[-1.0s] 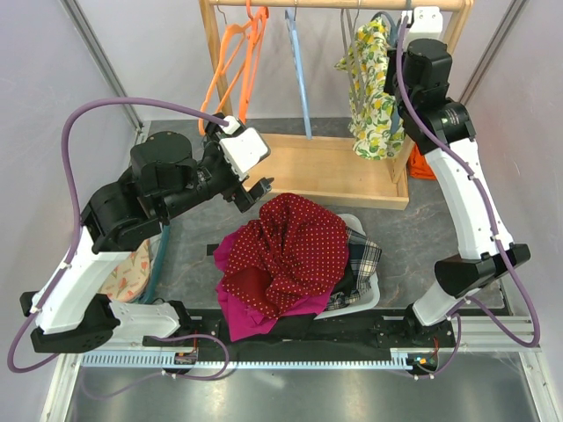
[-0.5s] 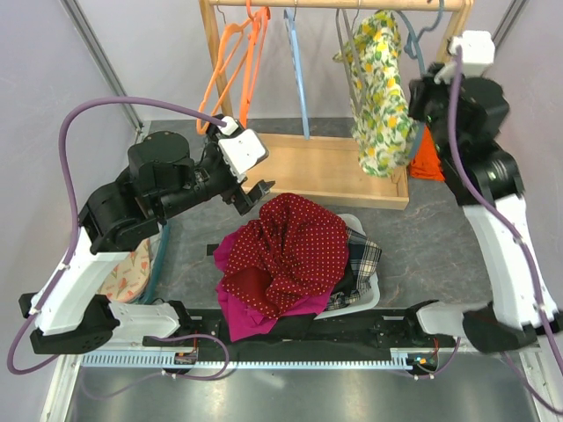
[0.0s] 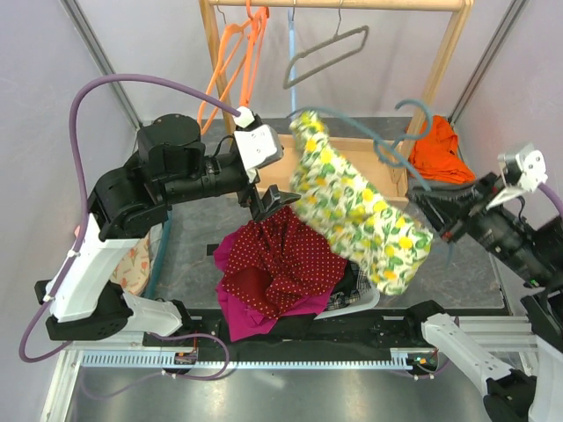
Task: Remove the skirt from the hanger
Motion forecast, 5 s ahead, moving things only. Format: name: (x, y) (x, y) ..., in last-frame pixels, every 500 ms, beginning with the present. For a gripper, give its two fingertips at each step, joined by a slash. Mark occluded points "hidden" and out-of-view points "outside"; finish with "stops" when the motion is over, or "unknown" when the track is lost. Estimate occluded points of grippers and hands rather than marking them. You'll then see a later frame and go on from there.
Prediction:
lemon-print skirt: (356, 209) (336, 228) (350, 214) (301, 207) (235, 208) (321, 243) (318, 254) (315, 249) stops
teal hanger: (384, 165) (377, 174) (373, 170) (380, 162) (387, 152) (411, 138) (448, 138) (428, 117) (407, 84) (388, 62) (389, 58)
grey hanger: (327, 55) (344, 50) (340, 52) (344, 56) (343, 57) (346, 53) (351, 52) (349, 57) (343, 58) stops
light blue hanger: (292, 70) (287, 64) (288, 65) (300, 69) stops
robot's left gripper: (284, 150)/(300, 195) (286, 168)/(300, 209) (308, 196)/(310, 202) (272, 163)/(272, 163) (256, 178)/(257, 181) (303, 209)/(304, 210) (282, 238)/(283, 240) (268, 209)/(274, 244) (242, 163)/(261, 205) stops
robot's right gripper: (410, 187)/(411, 186) (393, 196)/(394, 195) (396, 192)/(397, 191) (400, 178)/(401, 177) (413, 167)/(414, 167) (442, 149)/(443, 149) (485, 167)/(486, 168) (455, 136)/(456, 136) (415, 95)/(416, 95) (399, 75)/(401, 74) (399, 62)/(400, 61)

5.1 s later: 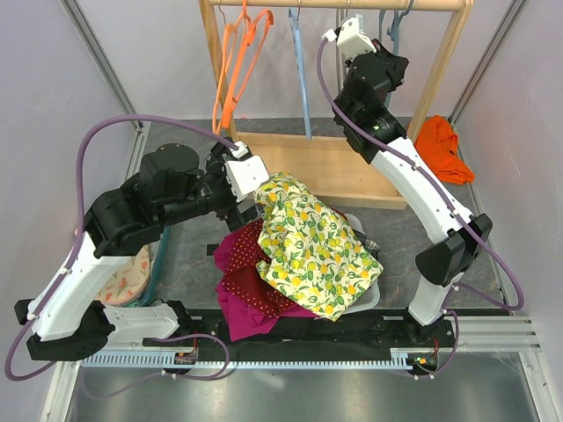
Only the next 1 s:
robot's left gripper: (246, 165)/(264, 205) (249, 162)/(268, 201) (234, 155)/(257, 192)
robot's right gripper: (404, 59)/(405, 59) (398, 68)/(400, 67) (376, 115)/(419, 110)

